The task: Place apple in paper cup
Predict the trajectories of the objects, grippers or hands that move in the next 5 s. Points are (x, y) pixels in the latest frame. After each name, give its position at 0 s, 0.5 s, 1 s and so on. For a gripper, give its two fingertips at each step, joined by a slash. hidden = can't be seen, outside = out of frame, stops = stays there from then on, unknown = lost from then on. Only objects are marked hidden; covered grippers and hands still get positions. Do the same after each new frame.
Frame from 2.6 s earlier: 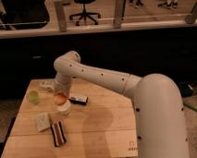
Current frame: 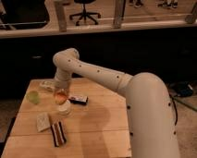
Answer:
red apple: (61, 98) (61, 98) (62, 98) (62, 100) (63, 103) (63, 105) stops
robot's right gripper: (64, 97)/(52, 96) (65, 96)/(51, 96) (65, 96)/(52, 96) (65, 96)/(51, 97) (67, 95)/(51, 96) (69, 95)/(50, 96) (70, 94)/(48, 95) stops

